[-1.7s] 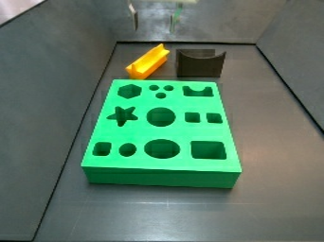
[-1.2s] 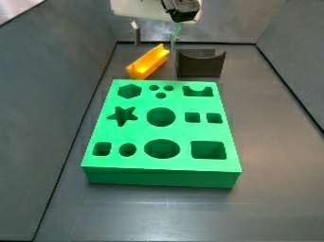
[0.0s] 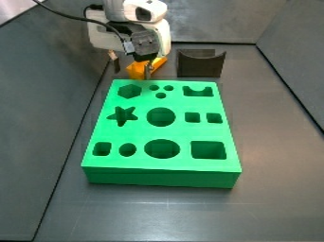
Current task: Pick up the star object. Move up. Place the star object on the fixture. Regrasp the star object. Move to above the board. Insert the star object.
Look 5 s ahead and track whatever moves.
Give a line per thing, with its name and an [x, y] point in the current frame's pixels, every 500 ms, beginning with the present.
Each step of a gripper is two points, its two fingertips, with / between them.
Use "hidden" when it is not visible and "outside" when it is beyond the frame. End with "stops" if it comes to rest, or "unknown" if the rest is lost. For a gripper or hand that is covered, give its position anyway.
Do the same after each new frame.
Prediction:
yellow star peg: [148, 62] [148, 62] [148, 62] [146, 62] [146, 63] [145, 62] [144, 58] [143, 46] [142, 32] [140, 13] [140, 7]
gripper: [147, 79]/[120, 74] [147, 79]/[121, 74] [148, 78]/[122, 73] [145, 78]/[129, 75] [143, 78]/[131, 76] [141, 78]/[129, 76] [141, 74]/[129, 72] [141, 59]/[128, 57] [140, 44]/[127, 42] [139, 22]/[124, 21] [144, 18]/[128, 17]

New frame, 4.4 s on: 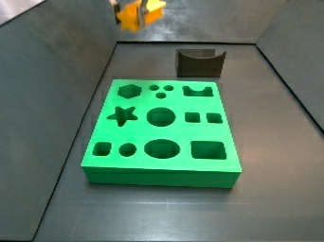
yellow star peg: [141, 14] [137, 6] [149, 13] [167, 11] [185, 10] [202, 8] [202, 15] [201, 22] [201, 36] [201, 46] [201, 47]
gripper: [139, 26]/[125, 25] [141, 16]/[126, 15] [158, 24]/[143, 23] [174, 29]/[160, 28] [195, 25]/[179, 25] [215, 12]/[198, 13] [217, 10]/[200, 11] [217, 10]/[200, 10] [214, 31]/[198, 31] [213, 46]/[198, 46] [214, 46]/[198, 46]

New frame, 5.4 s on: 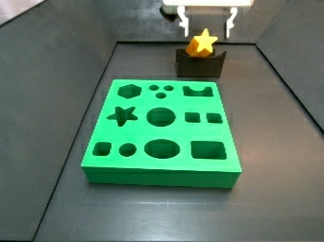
gripper: [226, 39]/[191, 38] [234, 6]/[195, 7] outside outside outside outside outside outside outside [227, 11]/[192, 10] [223, 37]/[190, 37]

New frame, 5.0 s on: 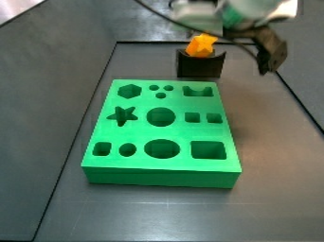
yellow star peg: [200, 47] [199, 47] [198, 25] [196, 7] hidden hidden hidden hidden [159, 3] [156, 5] [157, 10]
gripper: [223, 37]/[190, 37] [212, 51]/[198, 51] [209, 29]/[194, 29] [208, 1]/[192, 1] outside outside outside outside outside outside outside

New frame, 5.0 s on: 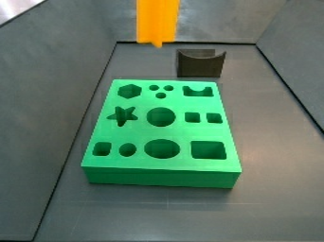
yellow star peg: [157, 10] [148, 18] [138, 26] [133, 40] [132, 48] [133, 54] [130, 61] [129, 66] [128, 67] [126, 70] [124, 72]
gripper: outside outside outside [143, 11]/[119, 3] [143, 23]/[119, 15] [142, 39]/[120, 30] [140, 47]/[118, 38] [138, 56]/[117, 47] [137, 57]/[116, 47] [135, 58]/[114, 48] [133, 62]/[112, 52]

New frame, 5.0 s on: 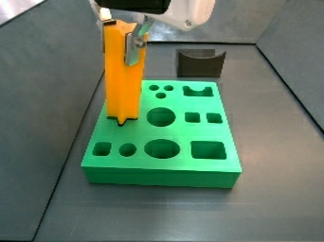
yellow star peg: [124, 72] [123, 75] [122, 76] [123, 78] [126, 84] [127, 88] [128, 90] [130, 91] [129, 97] [132, 96] [134, 92]
green shape board: [161, 131] [161, 131] [161, 131] [161, 131] [161, 131] [164, 133] [166, 133] [169, 133] [169, 133] [170, 133] [173, 129]
gripper: [133, 62]/[112, 52] [131, 65]/[112, 55] [130, 68]/[110, 57] [131, 67]/[112, 56] [133, 73]/[114, 62] [135, 80]/[117, 70] [135, 81]/[117, 71] [137, 82]/[119, 72] [135, 89]/[118, 79] [136, 89]/[120, 78] [140, 85]/[122, 76]

